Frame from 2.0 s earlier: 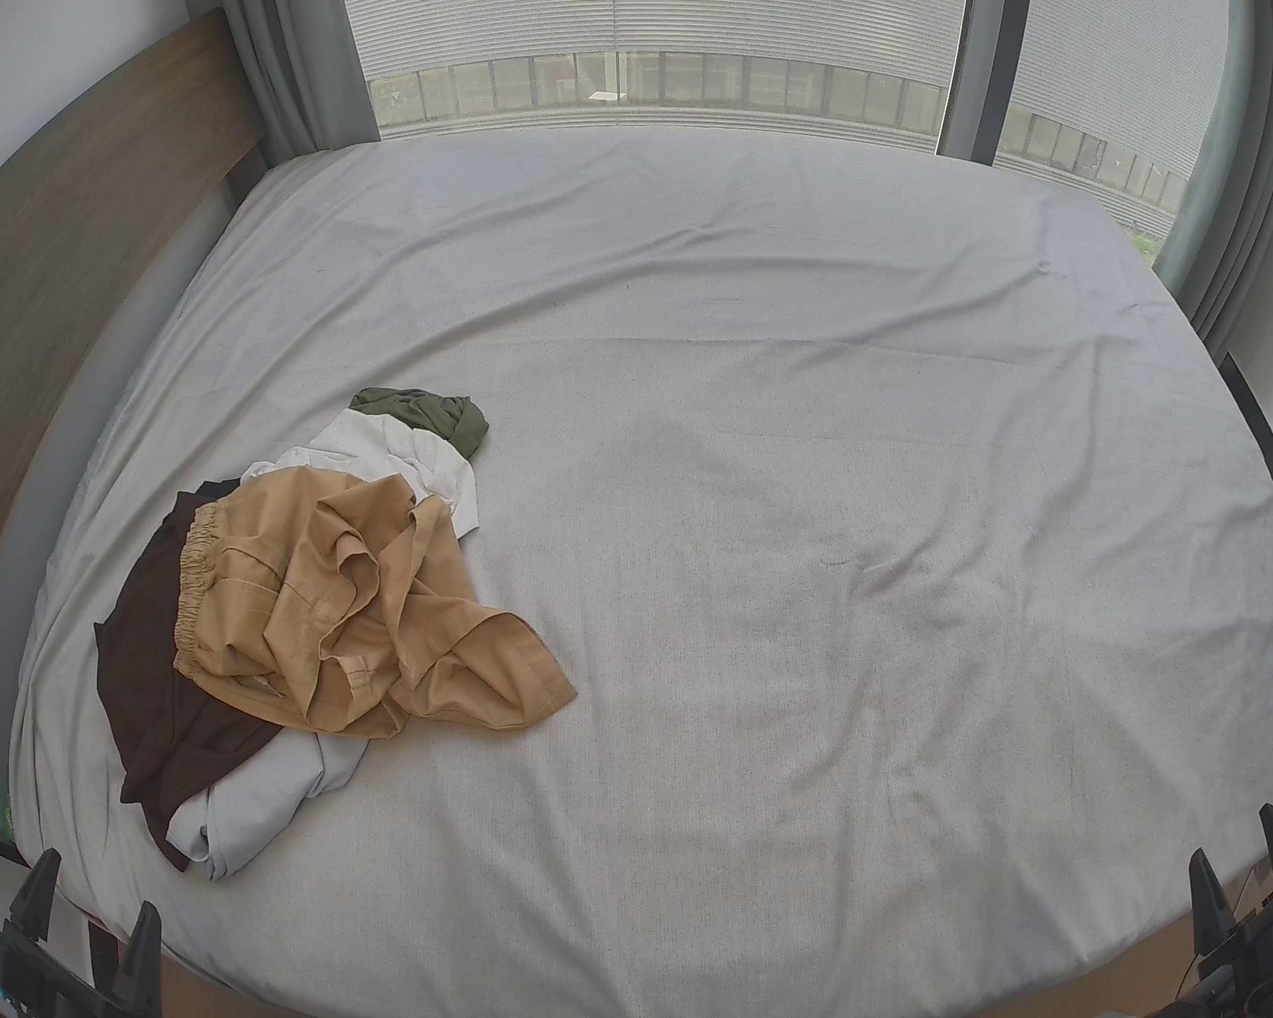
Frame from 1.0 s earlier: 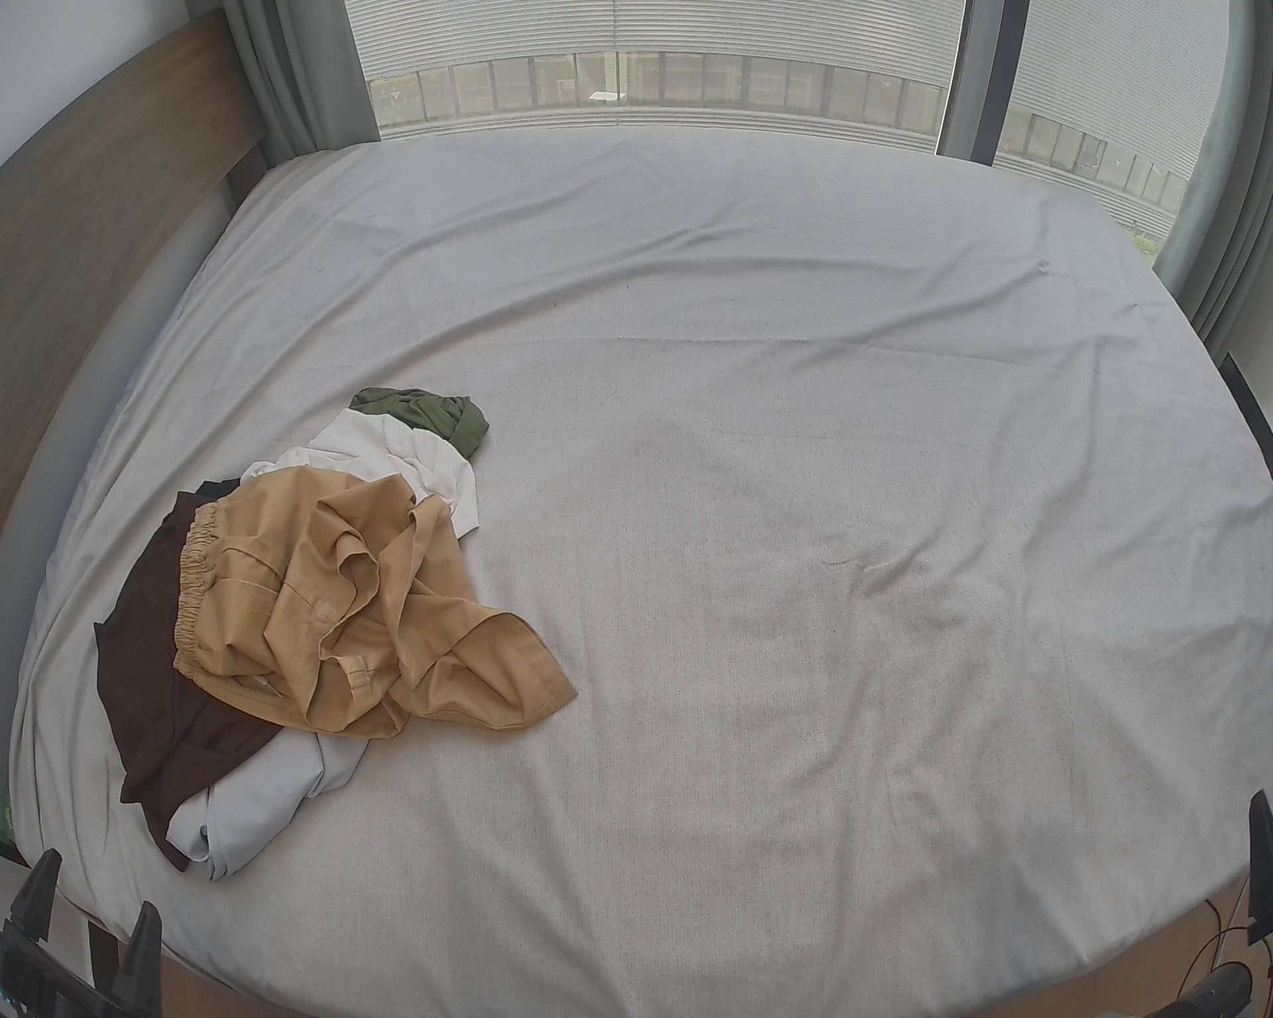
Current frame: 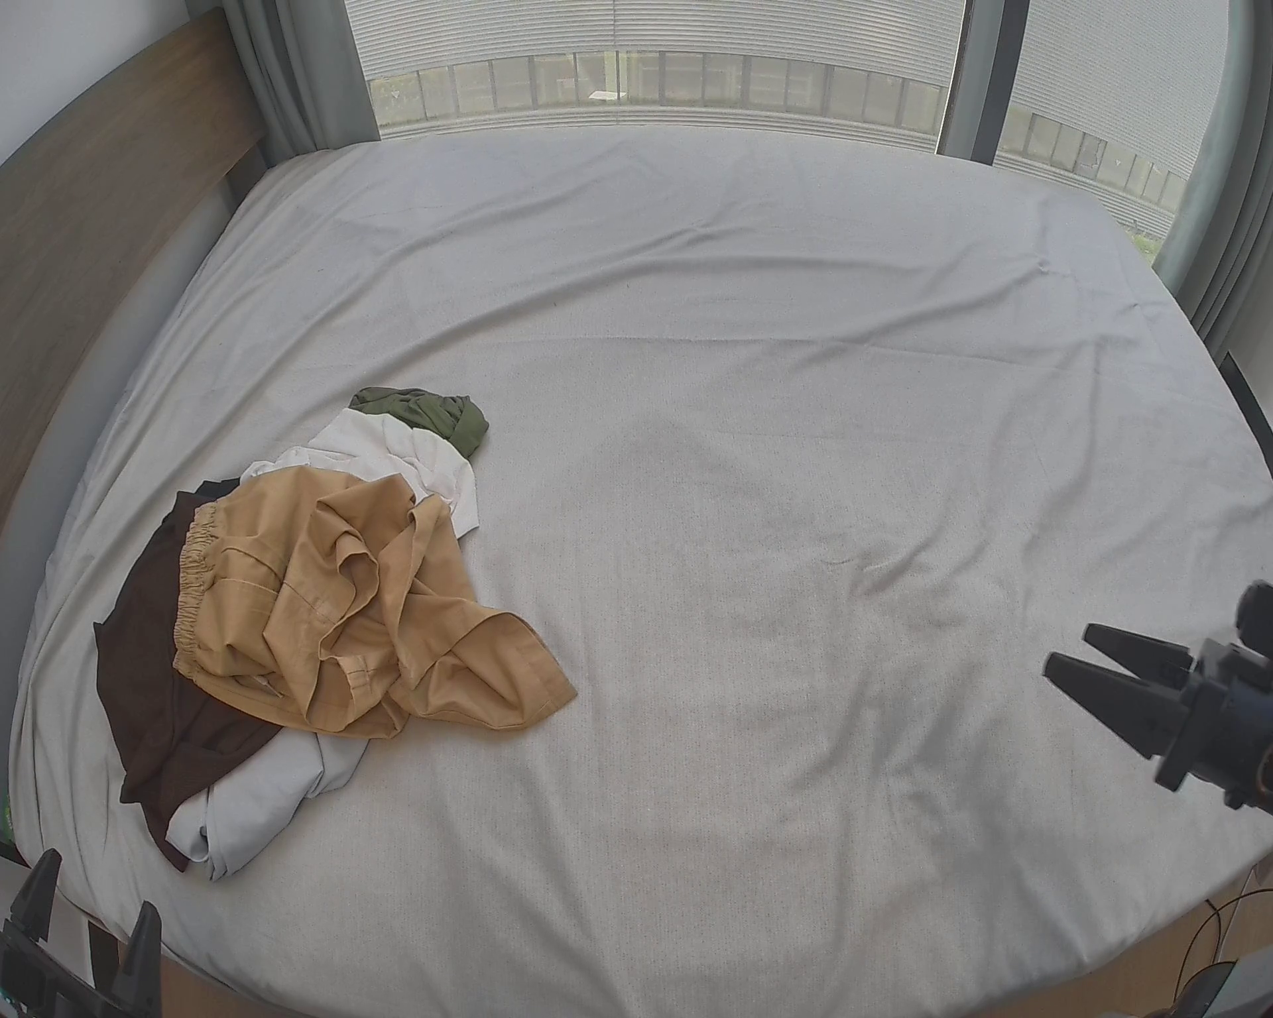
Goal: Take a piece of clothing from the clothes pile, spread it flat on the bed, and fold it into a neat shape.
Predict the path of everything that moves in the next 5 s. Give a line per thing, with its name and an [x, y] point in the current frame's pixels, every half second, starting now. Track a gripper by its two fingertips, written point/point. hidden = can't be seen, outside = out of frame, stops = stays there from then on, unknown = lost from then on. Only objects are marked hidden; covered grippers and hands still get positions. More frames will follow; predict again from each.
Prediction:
tan shorts: [348, 612] [348, 612] [348, 612] [348, 612] [348, 612] [348, 612] [348, 612] [352, 617] [383, 641] [450, 671] [521, 687]
robot's right gripper: [1043, 646]/[1081, 618] [830, 635]/[899, 618] [694, 651]/[776, 636] [595, 678]/[681, 660] [541, 684]/[625, 667] [513, 682]/[595, 668] [507, 690]/[566, 679] [554, 701]/[560, 700] [629, 751]/[635, 749] [726, 769]/[733, 768] [812, 766]/[817, 765]

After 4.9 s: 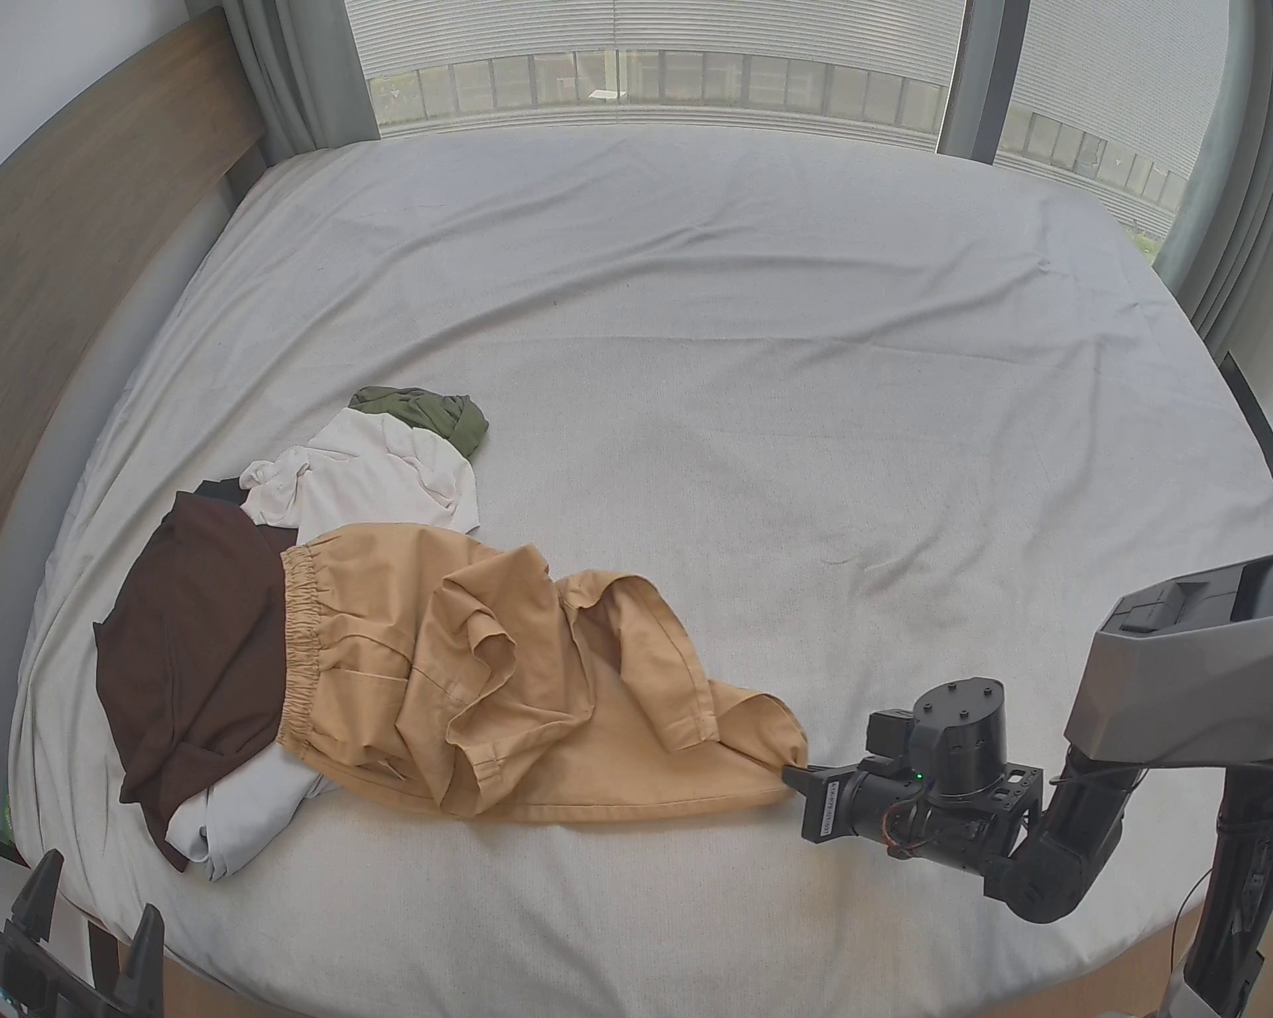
tan shorts: [507, 682] [579, 706] [624, 726] [652, 738] stops
robot's left gripper: [60, 852]/[150, 906] [60, 851]/[151, 907] [60, 851]/[151, 907] [60, 851]/[151, 907] [60, 852]/[151, 907] [61, 851]/[155, 911] [32, 823]/[123, 888] [40, 705]/[70, 783] [230, 605]/[250, 670] [331, 599]/[390, 626] [360, 681]/[418, 695]
robot's right gripper: [796, 765]/[802, 764] [871, 773]/[877, 773] [914, 812]/[919, 811] [932, 816]/[937, 816] [926, 814]/[950, 812] [897, 689]/[972, 679] [829, 511]/[901, 501] [811, 504]/[882, 493] [805, 532]/[868, 507] [794, 576]/[857, 545] [780, 600]/[846, 569]

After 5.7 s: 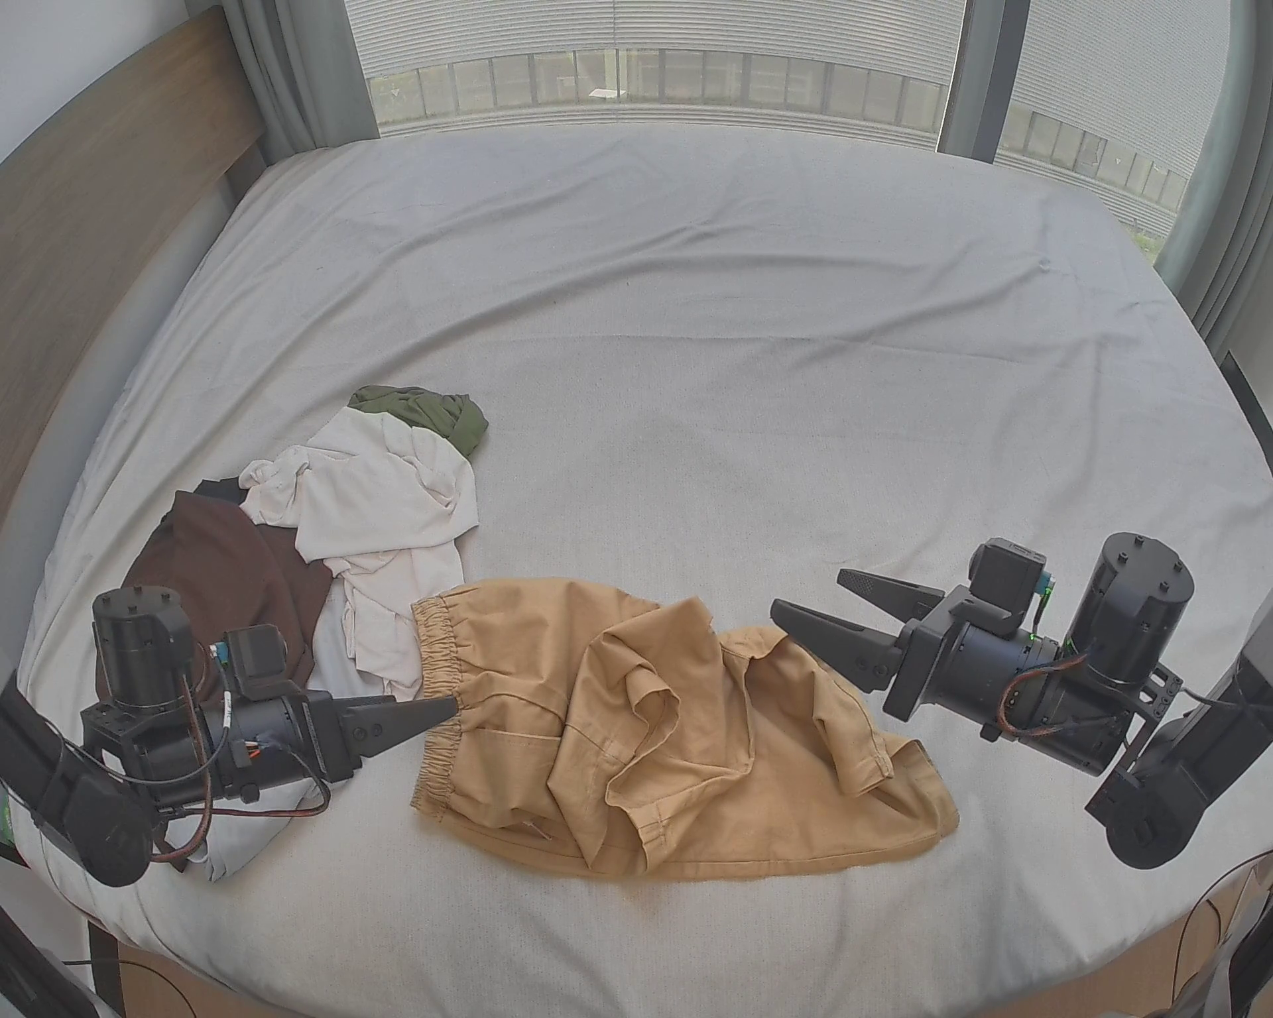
robot's left gripper: [396, 702]/[454, 706] [409, 699]/[465, 703] [448, 729]/[501, 729] [476, 726]/[528, 726] [488, 695]/[534, 682] [505, 706]/[551, 695] [511, 684]/[514, 683] [476, 636]/[479, 635] stops
robot's right gripper: [779, 599]/[845, 569] [773, 609]/[839, 578] [770, 614]/[837, 583] [768, 618]/[835, 586] [768, 617]/[835, 586] [768, 617]/[835, 585] [761, 619]/[829, 586] [632, 698]/[713, 652] [542, 762]/[627, 720] [521, 840]/[603, 793] [558, 821]/[639, 785]

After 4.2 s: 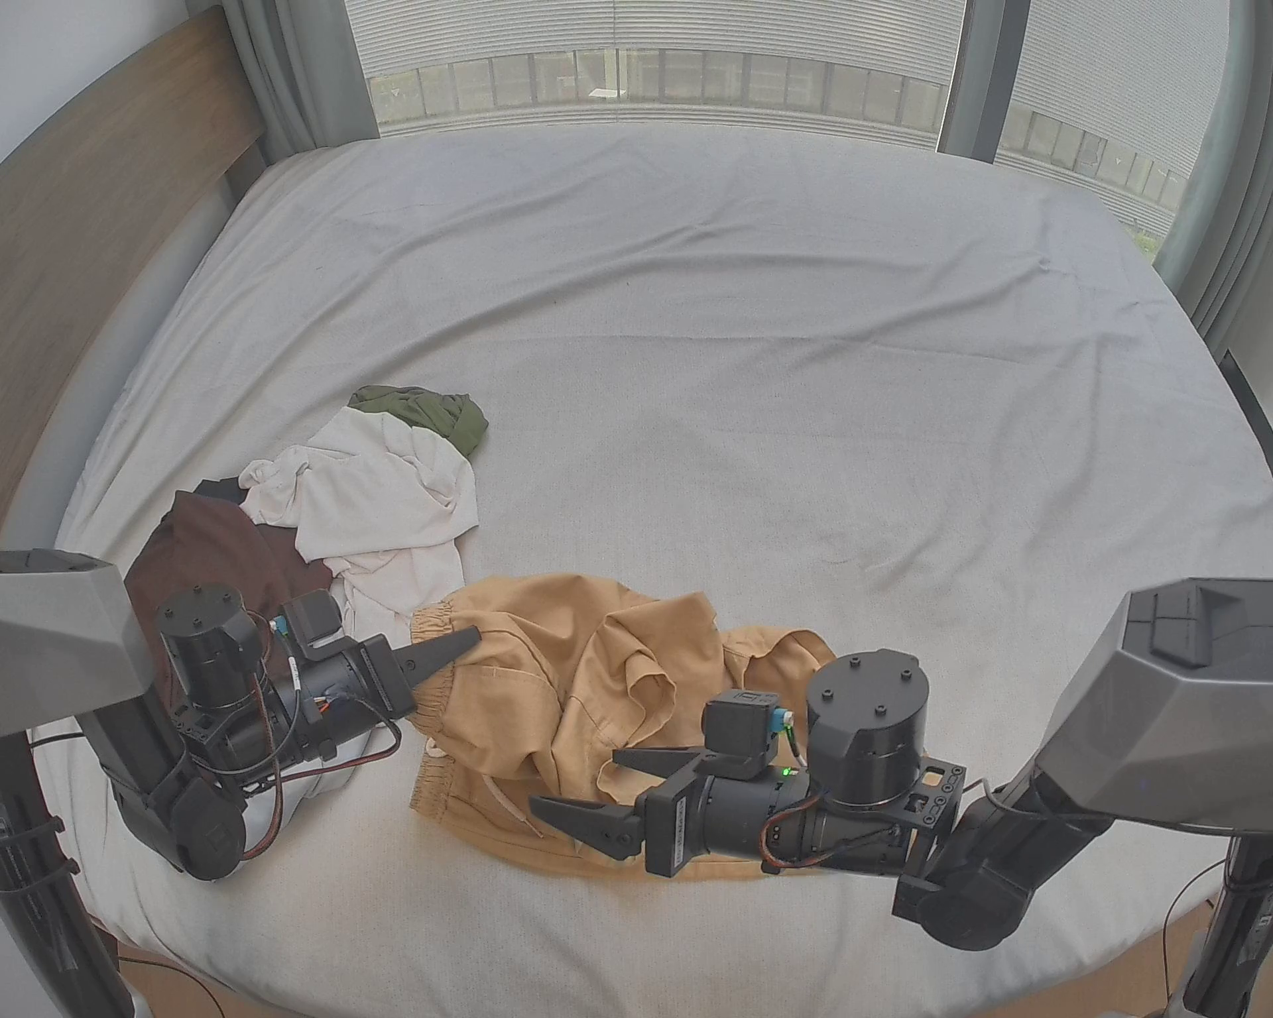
robot's right gripper: [529, 796]/[613, 752] [526, 857]/[608, 811] [570, 786]/[653, 755] [563, 707]/[651, 678] [567, 690]/[653, 665] [575, 710]/[658, 682] [586, 701]/[651, 680] [635, 644]/[639, 643] [666, 596]/[670, 596] [579, 649]/[656, 644] [558, 704]/[637, 693]

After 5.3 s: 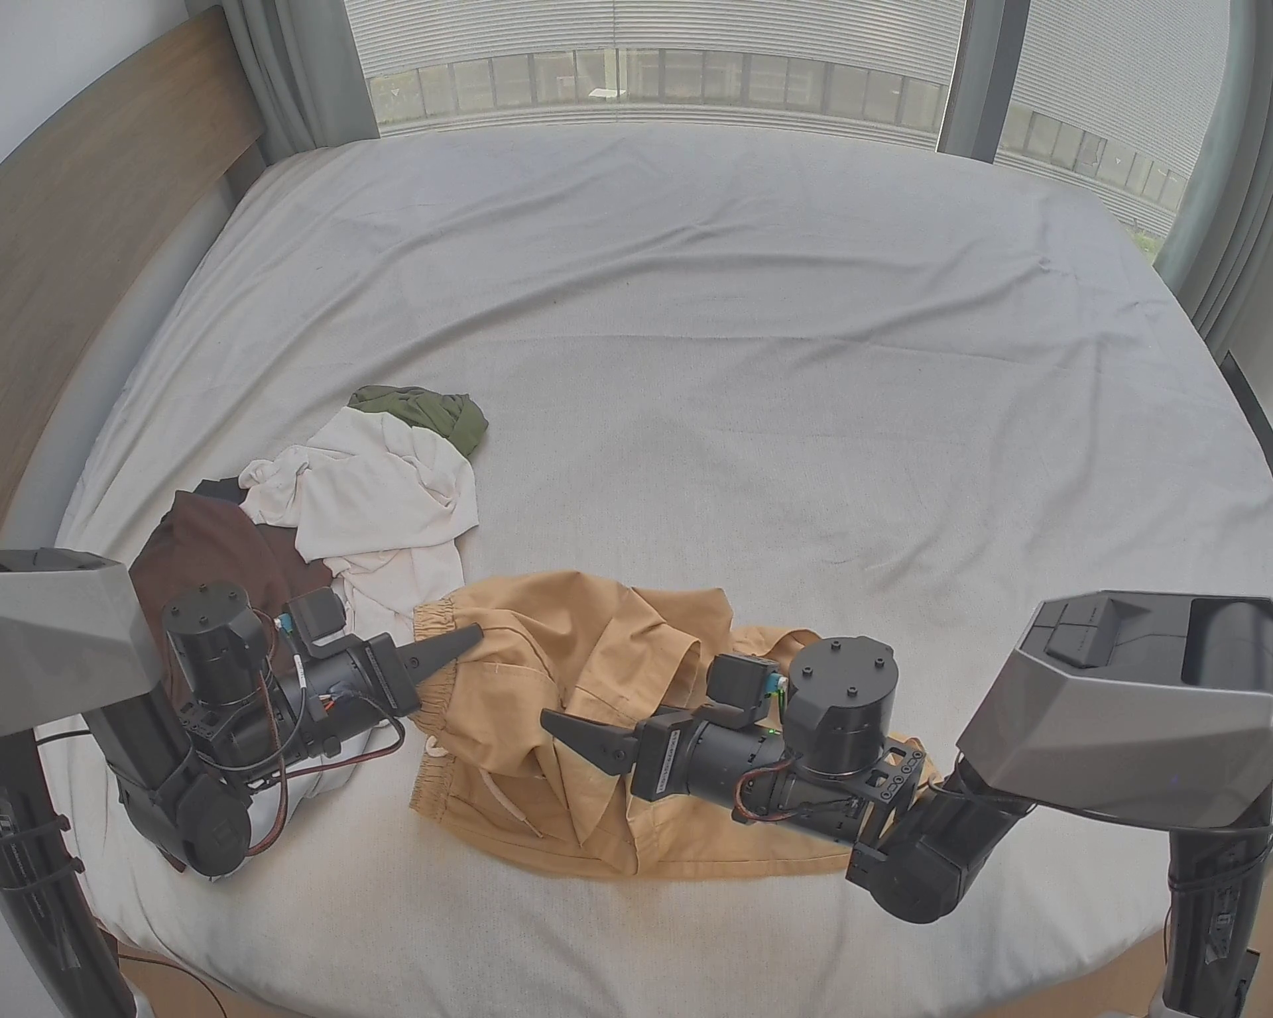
tan shorts: [656, 732] [656, 732] [656, 732] [656, 732] [657, 729] [660, 722] [665, 711] [673, 697] [678, 678] [682, 656] [686, 644]
robot's left gripper: [475, 631]/[477, 630] [475, 632]/[477, 631] [475, 633]/[478, 632] [475, 632]/[478, 631] [474, 631]/[477, 630] [472, 596]/[475, 596] [473, 557]/[476, 556] [467, 529]/[470, 528] [448, 492]/[450, 491] [412, 476]/[415, 475] [397, 480]/[399, 480]
robot's right gripper: [545, 705]/[623, 695] [586, 678]/[590, 678] [589, 672]/[606, 671] [528, 686]/[607, 680] [573, 679]/[576, 679] [667, 589]/[670, 590] [812, 515]/[814, 516] [871, 497]/[873, 498] [915, 461]/[916, 462] [952, 431]/[953, 432] [978, 412]/[979, 413]

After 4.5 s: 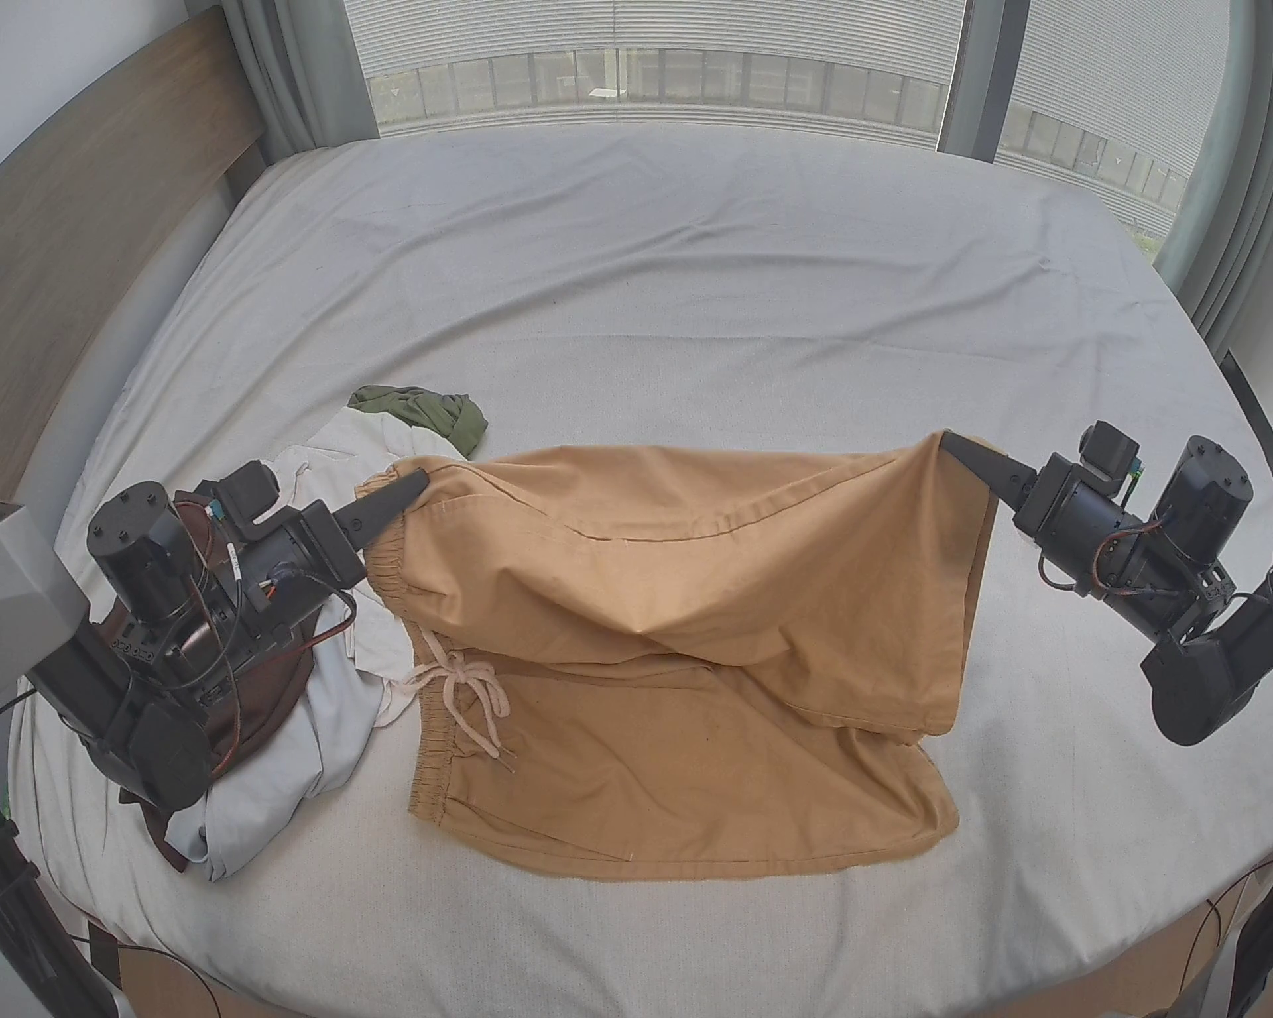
tan shorts: [682, 656] [686, 644] [690, 632] [694, 620] [694, 614] [691, 618] [691, 636] [691, 648] stops
robot's left gripper: [412, 476]/[415, 475] [397, 480]/[399, 480] [399, 465]/[402, 465] [405, 447]/[408, 446] [429, 435]/[431, 433] [435, 436]/[437, 434] [415, 454]/[459, 425] [401, 463]/[446, 431] [409, 542]/[456, 527] [413, 556]/[463, 550] [412, 554]/[462, 548]
robot's right gripper: [952, 431]/[953, 432] [978, 412]/[979, 413] [973, 405]/[974, 406] [949, 373]/[950, 374] [927, 365]/[928, 366] [913, 374]/[914, 375] [907, 368]/[913, 374] [892, 439]/[931, 455] [915, 591]/[962, 609] [898, 659]/[954, 676] [875, 694]/[930, 727]

